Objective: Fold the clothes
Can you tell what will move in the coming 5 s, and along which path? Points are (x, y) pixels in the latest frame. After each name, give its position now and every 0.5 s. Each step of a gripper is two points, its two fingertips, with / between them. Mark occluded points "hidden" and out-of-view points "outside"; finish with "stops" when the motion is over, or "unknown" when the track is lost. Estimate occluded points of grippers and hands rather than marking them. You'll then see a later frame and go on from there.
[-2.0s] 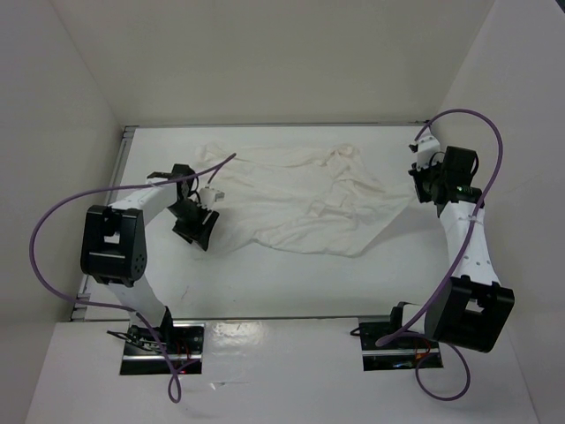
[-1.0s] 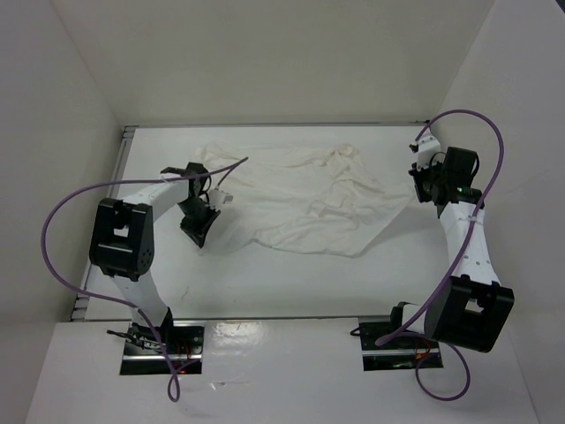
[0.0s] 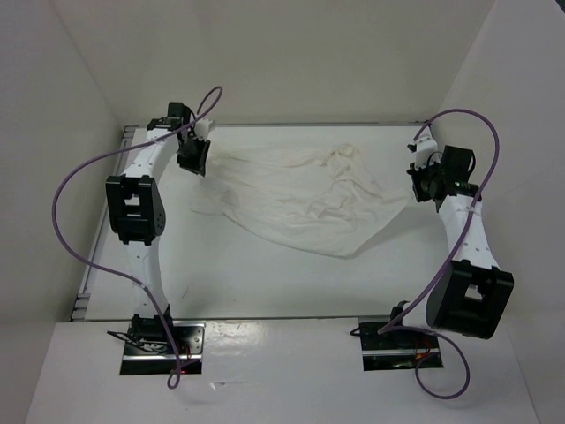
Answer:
robot's left gripper: (200, 173)/(205, 175) (198, 192)/(209, 195) (201, 196)/(207, 199) (209, 197)/(215, 200) (212, 194)/(218, 198) (218, 189)/(224, 192) (226, 173)/(232, 177) (193, 169)/(207, 173) (198, 189)/(202, 190) (200, 196)/(205, 197) (202, 194)/(207, 195)

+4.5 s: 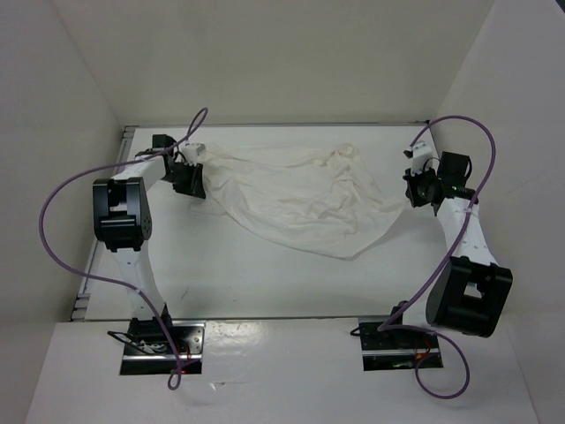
white garment: (299, 196) (299, 196) (299, 196) (297, 193) (290, 189) (285, 193) stops
robot's left gripper: (200, 195)/(205, 196) (202, 194)/(207, 195) (203, 195)/(207, 195) (203, 192)/(203, 192) (167, 182)/(167, 182) (169, 237)/(171, 239) (163, 219)/(175, 224) (170, 217)/(181, 219) (173, 215)/(181, 217) (174, 217)/(182, 219) (179, 217)/(182, 218)

